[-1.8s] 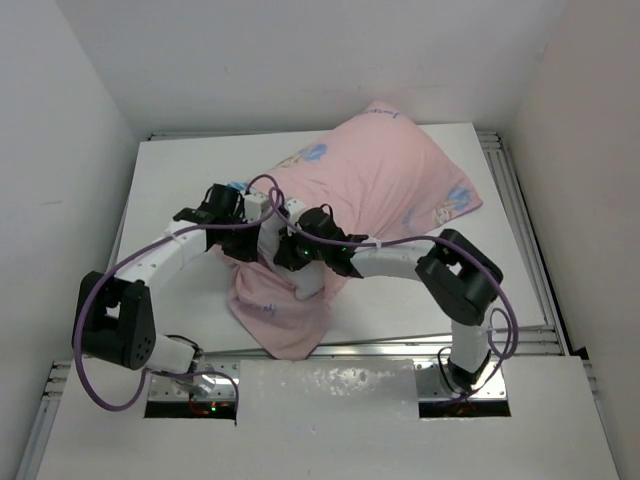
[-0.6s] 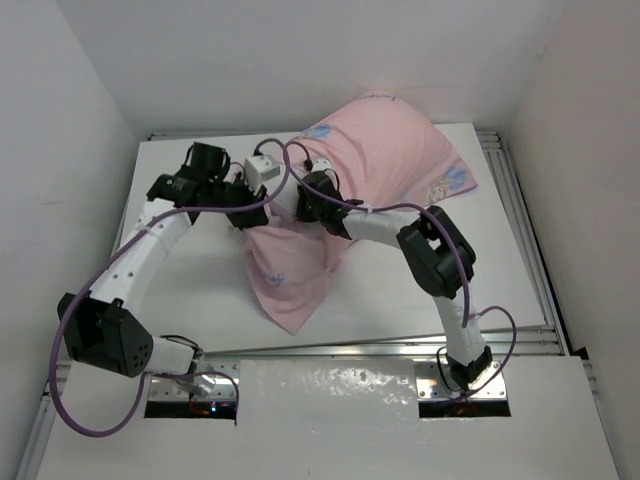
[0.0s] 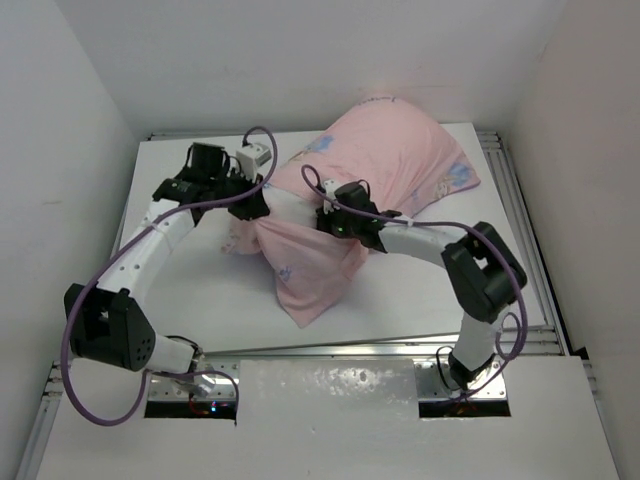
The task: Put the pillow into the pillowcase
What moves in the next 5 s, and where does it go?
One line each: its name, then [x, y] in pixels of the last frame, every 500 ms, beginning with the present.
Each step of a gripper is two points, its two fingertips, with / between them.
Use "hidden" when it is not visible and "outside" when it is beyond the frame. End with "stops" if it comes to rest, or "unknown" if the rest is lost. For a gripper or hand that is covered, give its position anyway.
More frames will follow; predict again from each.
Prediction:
white pillow: [363, 174] [366, 182] [363, 196] [357, 199] [366, 206] [378, 212] [378, 214] [370, 211] [359, 198] [356, 188] [356, 188]
pink and purple Elsa pillowcase: [353, 193] [358, 200] [352, 215] [348, 217] [355, 221] [365, 226] [366, 229] [361, 222] [352, 206] [349, 197] [350, 197]
robot's left gripper: [266, 209]/[267, 210] [264, 237]/[265, 237] [256, 248]/[257, 248] [239, 239]/[241, 239] [223, 225]/[224, 225] [268, 204]/[269, 205] [254, 256]/[255, 257] [247, 233]/[248, 234] [233, 132]/[253, 142] [185, 200]/[204, 223] [207, 247]/[225, 276]
robot's right gripper: [315, 242]/[316, 242] [303, 239]/[312, 229] [295, 210]/[303, 204] [252, 219]/[264, 206] [279, 233]/[280, 232] [270, 234]/[271, 234] [264, 229]/[275, 224] [294, 216]/[318, 199] [380, 214]/[412, 213] [444, 250]/[468, 271] [461, 257]/[471, 287]

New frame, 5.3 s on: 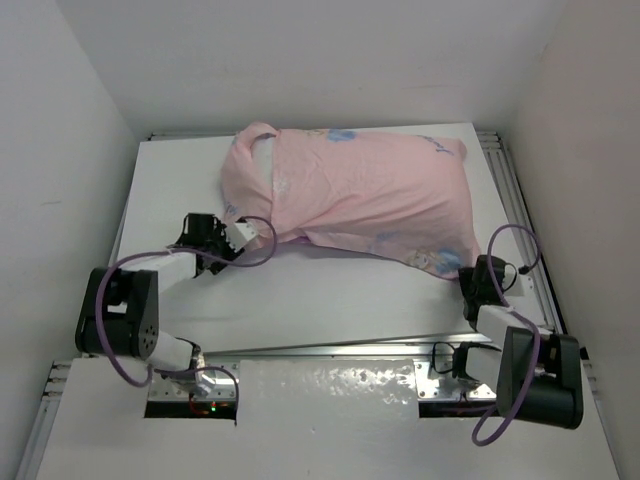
white pillow: [356, 188] [356, 187] [372, 160] [421, 185] [417, 195] [422, 197] [422, 197] [420, 197] [417, 197] stops
pink and purple Elsa pillowcase: [350, 197] [348, 191] [374, 163] [424, 187] [421, 197] [423, 199] [423, 199] [421, 199] [418, 199] stops
robot's left gripper: [216, 251]/[223, 261] [205, 193]/[207, 194] [119, 60]/[121, 61] [184, 132]/[211, 164] [283, 134]/[304, 146] [331, 154]/[332, 155] [326, 159]/[326, 159] [294, 113]/[313, 124] [309, 143]/[331, 150] [320, 132]/[340, 144] [330, 152]/[331, 152]
robot's right gripper: [464, 269]/[466, 278] [479, 239]/[479, 240] [547, 139]/[548, 140] [557, 102]/[558, 103] [531, 139]/[532, 139] [520, 150]/[521, 150] [523, 151]/[524, 151] [517, 149]/[518, 149] [508, 161]/[509, 161] [481, 166]/[482, 166] [486, 166]/[487, 166]

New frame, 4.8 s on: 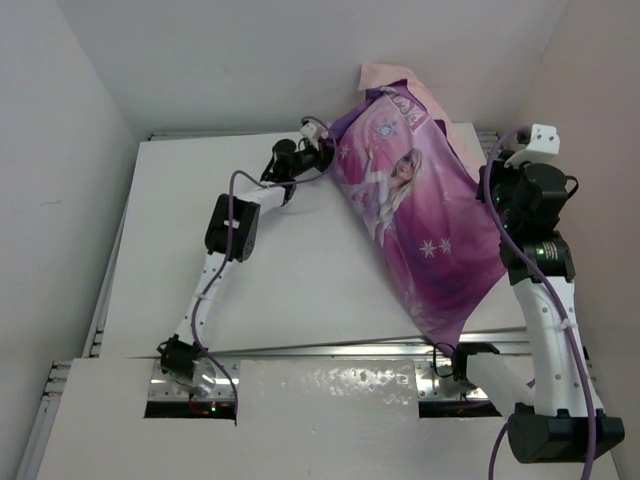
white pillow: [415, 199] [412, 199] [394, 202] [394, 204] [426, 211] [442, 217] [370, 232] [332, 235] stops
pink and purple Elsa pillowcase: [416, 201] [413, 201] [394, 204] [394, 205] [426, 214] [443, 221] [371, 235] [331, 239] stops
robot's left gripper: [341, 153]/[342, 153] [302, 161]/[303, 162] [298, 154]/[303, 157] [286, 153]/[301, 160] [314, 170]/[328, 179] [305, 176]/[320, 186] [237, 156]/[255, 159] [186, 146]/[208, 148] [178, 157]/[206, 158] [196, 224]/[224, 222] [192, 275]/[209, 291]
robot's right gripper: [482, 167]/[483, 167] [490, 169]/[491, 169] [388, 219]/[389, 219] [324, 232]/[350, 206] [440, 93]/[487, 93] [411, 184]/[443, 179] [350, 210]/[351, 209] [317, 264]/[317, 263] [344, 194]/[371, 177] [456, 221]/[481, 243] [465, 234]/[493, 255]

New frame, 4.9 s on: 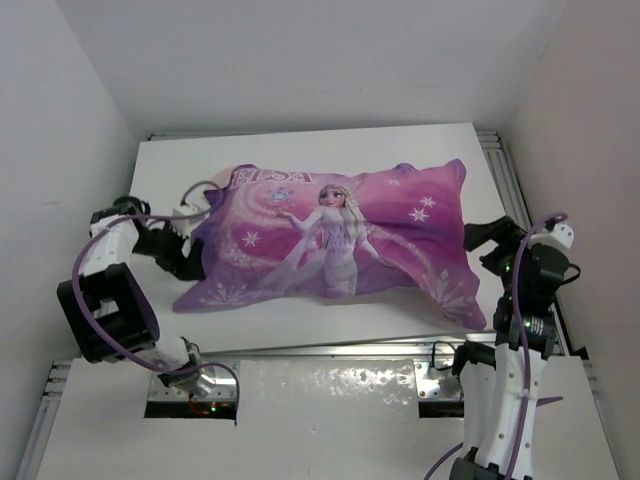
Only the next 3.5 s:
white pillow: [333, 234] [333, 234] [333, 225] [320, 170] [308, 165] [305, 220] stops
pink and purple Elsa pillowcase: [332, 238] [332, 238] [330, 228] [316, 169] [303, 164] [303, 223] [303, 228] [303, 228]
robot's left gripper: [186, 262]/[204, 277] [205, 279]/[222, 295] [212, 259]/[213, 259] [151, 66]/[153, 66] [158, 135]/[160, 136] [126, 259]/[160, 279] [75, 189]/[126, 197] [75, 210]/[124, 199]
robot's right gripper: [468, 225]/[496, 245] [445, 274]/[469, 298] [449, 278]/[449, 279] [469, 46]/[469, 46] [436, 185]/[436, 186] [442, 232]/[468, 253] [491, 185]/[532, 203] [505, 191]/[549, 209]

